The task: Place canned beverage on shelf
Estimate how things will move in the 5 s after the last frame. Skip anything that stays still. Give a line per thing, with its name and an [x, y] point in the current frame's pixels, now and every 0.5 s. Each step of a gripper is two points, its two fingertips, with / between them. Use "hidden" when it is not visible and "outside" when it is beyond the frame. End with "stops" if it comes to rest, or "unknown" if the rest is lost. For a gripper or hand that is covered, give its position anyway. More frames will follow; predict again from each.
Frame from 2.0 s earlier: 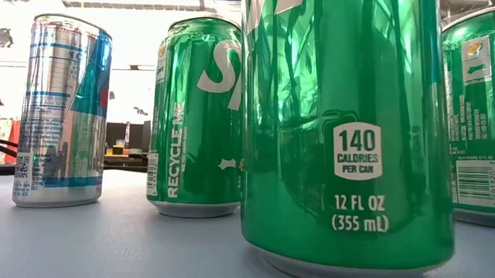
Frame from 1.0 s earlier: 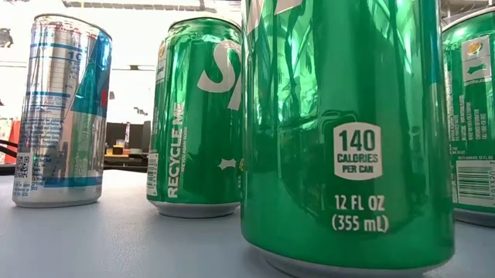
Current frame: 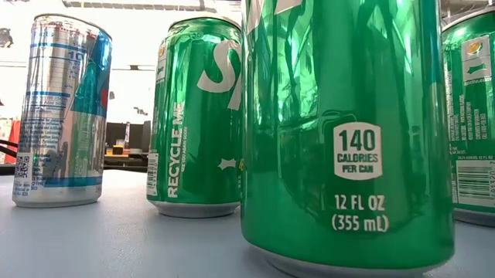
green Sprite can: [483, 119] [483, 119] [483, 119] [482, 119] [480, 121] [478, 124] stops
robot's left gripper: outside outside outside outside outside outside outside outside outside outside [190, 4]/outside
robot's right gripper: outside outside/[481, 9] outside outside outside outside outside [249, 9]/[252, 14] [248, 32]/[250, 36] [256, 39]/[258, 43] [254, 43]/[258, 48]

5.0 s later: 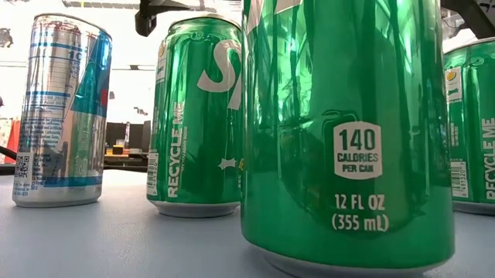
robot's left gripper: [190, 4]/outside [188, 11]/outside [200, 40]/[203, 26] [231, 52]/[232, 51] [237, 65]/[237, 65] [238, 63]/[238, 63] [237, 65]/[237, 65] [245, 70]/[245, 70] [230, 50]/[230, 50] outside outside
robot's right gripper: [254, 43]/[258, 48] [252, 43]/[257, 47] [244, 28]/[250, 31] outside [308, 37]/[311, 36] [304, 70]/[306, 69] [293, 70]/[295, 69] [292, 72]/[294, 71] [300, 51]/[302, 51] outside outside

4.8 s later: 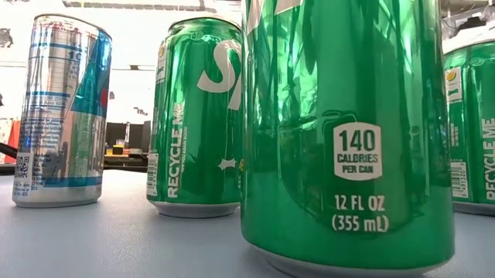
robot's left gripper: outside outside outside outside outside outside outside [110, 22]/outside [118, 44]/outside [118, 57]/[30, 12] [103, 58]/[41, 24]

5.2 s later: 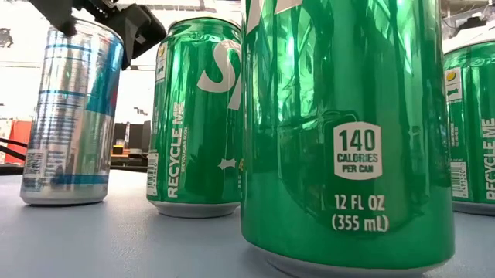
silver and blue Red Bull can: [74, 112] [65, 107] [60, 96] [101, 64] [142, 32] [178, 6] [195, 3] [213, 0] [222, 0] [229, 0] [234, 0]
robot's left gripper: [109, 64]/[59, 29] [102, 66]/[99, 34] [85, 62]/[100, 37] [112, 20]/outside outside outside outside outside outside outside outside
robot's right gripper: outside outside outside outside outside outside outside outside [208, 1]/outside outside outside

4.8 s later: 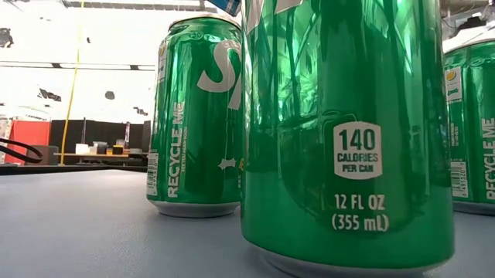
silver and blue Red Bull can: [230, 0] [240, 0] [247, 0] [247, 0] hidden hidden hidden hidden hidden hidden hidden

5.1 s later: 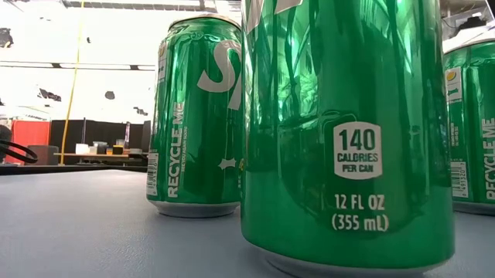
robot's left gripper: outside outside outside outside outside outside outside outside outside outside [220, 8]/outside

